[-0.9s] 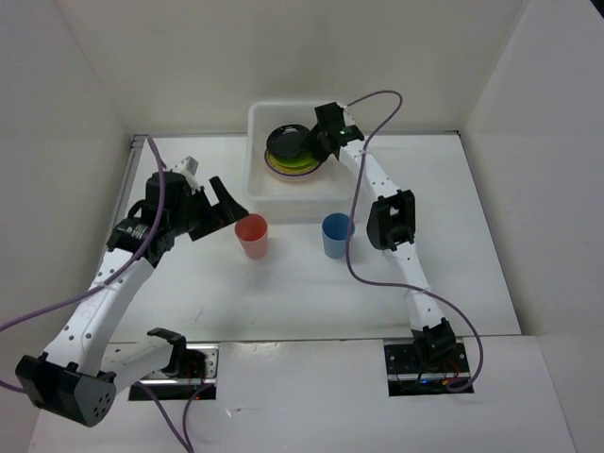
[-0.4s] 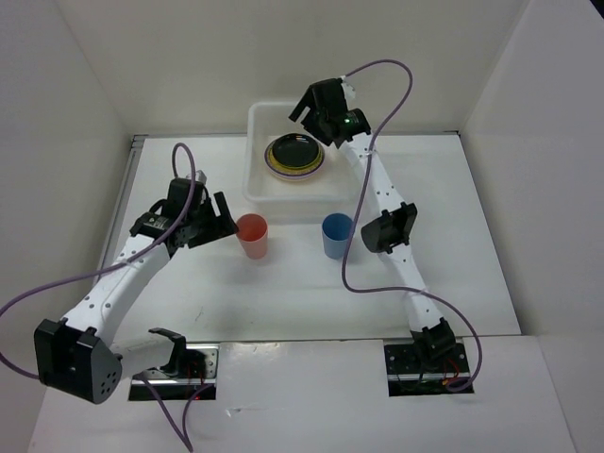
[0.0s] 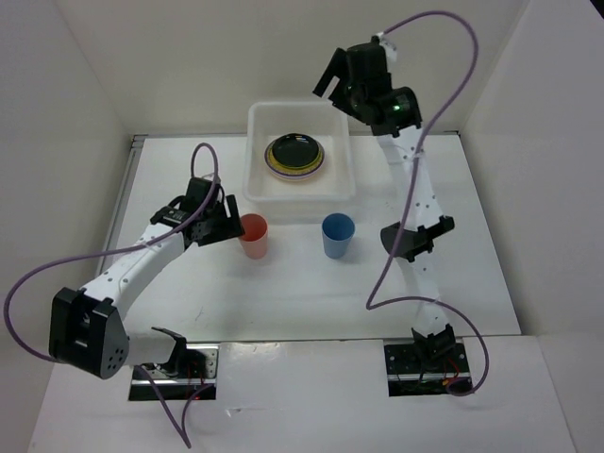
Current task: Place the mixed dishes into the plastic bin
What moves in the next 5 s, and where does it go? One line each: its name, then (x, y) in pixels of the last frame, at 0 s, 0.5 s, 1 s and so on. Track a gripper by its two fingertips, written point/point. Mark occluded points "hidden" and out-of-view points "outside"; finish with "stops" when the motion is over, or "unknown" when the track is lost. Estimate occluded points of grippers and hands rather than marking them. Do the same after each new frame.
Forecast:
red plastic cup: (252, 236) (247, 238) (243, 176) (269, 170) (280, 174) (279, 179) stops
blue plastic cup: (337, 235) (337, 235) (337, 235) (337, 235) (337, 235) (337, 235) (337, 235) (336, 234) (333, 220) (327, 160) (320, 176)
robot's left gripper: (219, 238)/(243, 232) (236, 240)/(236, 240) (223, 182)/(223, 182) (261, 165)/(261, 165) (267, 171)/(267, 171) (261, 181)/(269, 181) (248, 168)/(277, 169) (228, 101)/(265, 98) (164, 111)/(204, 104) (159, 139)/(195, 133) (171, 154)/(206, 149)
robot's right gripper: (317, 89)/(346, 106) (370, 113)/(407, 129) (376, 219)/(407, 229) (362, 218)/(390, 228) (340, 225)/(367, 234) (335, 231)/(363, 239) (335, 233)/(360, 240) (344, 231)/(358, 235) (351, 222)/(351, 222) (347, 155)/(347, 155) (334, 174)/(334, 174)

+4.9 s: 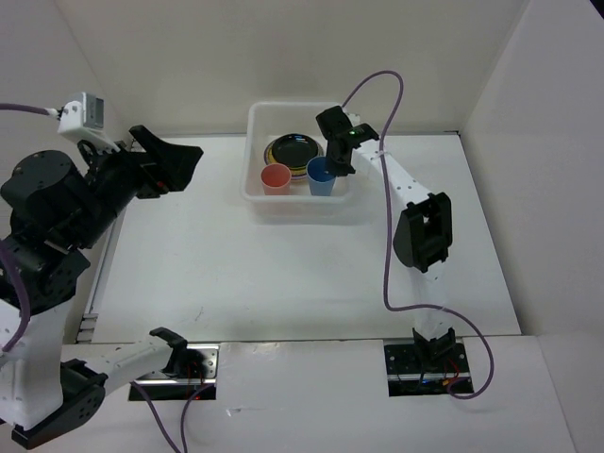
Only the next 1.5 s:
robot's left gripper: (166, 153)/(200, 148) (175, 153)/(210, 148) (178, 153)/(212, 149) (182, 155)/(216, 153)
robot's right gripper: (337, 174)/(337, 174) (331, 176)/(331, 176) (315, 129)/(342, 134) (337, 99)/(375, 110)

